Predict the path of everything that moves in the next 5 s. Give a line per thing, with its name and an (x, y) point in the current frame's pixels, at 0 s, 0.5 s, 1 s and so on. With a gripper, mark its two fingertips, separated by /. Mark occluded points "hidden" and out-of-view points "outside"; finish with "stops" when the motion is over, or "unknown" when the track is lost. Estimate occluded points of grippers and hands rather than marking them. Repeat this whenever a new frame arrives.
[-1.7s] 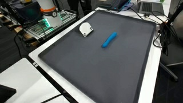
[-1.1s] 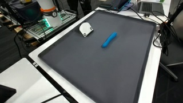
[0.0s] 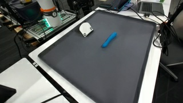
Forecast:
white dough scraper: (86, 29) (86, 29) (86, 29) (86, 29) (86, 29) (86, 29) (86, 29) (87, 29) (87, 29) (90, 27) (98, 17)
gripper: (80, 14)/(90, 11) (80, 16)/(90, 16) (81, 18)/(91, 20) (82, 21)/(91, 22) (82, 23)/(91, 24) (83, 25)/(91, 26) (84, 26)/(91, 27) (86, 27)/(89, 28) (89, 27)/(89, 27) (91, 25)/(92, 25) (97, 15)/(98, 15)

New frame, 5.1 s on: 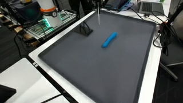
white dough scraper: (99, 15) (105, 17) (112, 19) (113, 20) (114, 20) (115, 22) (116, 25) (118, 27) (118, 29) (118, 31) (117, 31)
gripper: (98, 14)/(99, 14) (104, 13)/(105, 13) (109, 18)/(110, 18) (111, 19)/(111, 19) (111, 19)/(111, 19) (113, 22)/(113, 21) (114, 24)/(114, 24) (115, 27)/(115, 27) (116, 29)/(116, 29) (116, 30)/(116, 30) (115, 31)/(115, 31)

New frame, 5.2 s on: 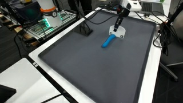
white dough scraper: (117, 32) (116, 32) (116, 32) (115, 32) (113, 32) (111, 31) (111, 28) (111, 27) (112, 26) (112, 29) (112, 31)
gripper: (115, 31)/(115, 31) (114, 32)/(114, 32) (114, 32)/(114, 32) (113, 32)/(113, 32) (111, 32)/(111, 31) (109, 31)/(109, 31) (108, 29)/(108, 28) (109, 25)/(109, 25) (109, 26)/(109, 26) (109, 29)/(109, 29) (110, 32)/(110, 32)

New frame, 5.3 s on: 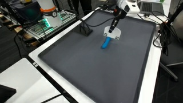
white dough scraper: (112, 33) (112, 34) (111, 35) (110, 35) (109, 35) (107, 34) (106, 33) (106, 30) (107, 28) (108, 28) (109, 31)
gripper: (110, 32)/(110, 32) (109, 33)/(109, 33) (109, 34)/(109, 34) (108, 34)/(108, 34) (106, 34)/(106, 34) (105, 34)/(105, 33) (103, 33)/(104, 33) (104, 30)/(104, 29) (104, 27)/(105, 26) (105, 28)/(105, 27) (106, 31)/(106, 30)

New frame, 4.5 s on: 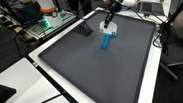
white dough scraper: (108, 28) (109, 31) (110, 35) (110, 36) (109, 37) (109, 37) (106, 36) (104, 36) (103, 34) (104, 31) (105, 32)
gripper: (105, 28)/(105, 28) (106, 31)/(106, 31) (107, 34)/(107, 34) (107, 36)/(107, 35) (106, 37)/(106, 36) (106, 37)/(106, 37) (104, 36)/(104, 36) (102, 36)/(102, 35) (100, 34)/(100, 33) (101, 31)/(101, 30) (102, 32)/(102, 31)

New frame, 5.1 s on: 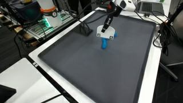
white dough scraper: (106, 32) (107, 36) (108, 38) (107, 39) (106, 39) (104, 40) (102, 39) (98, 38) (97, 33) (95, 27) (93, 22)
gripper: (102, 32)/(103, 32) (104, 35)/(104, 35) (105, 38)/(105, 38) (104, 39)/(104, 39) (103, 40)/(104, 39) (101, 40)/(101, 39) (98, 39)/(99, 39) (95, 38)/(95, 37) (94, 32)/(94, 32) (92, 25)/(92, 25) (90, 20)/(91, 20)

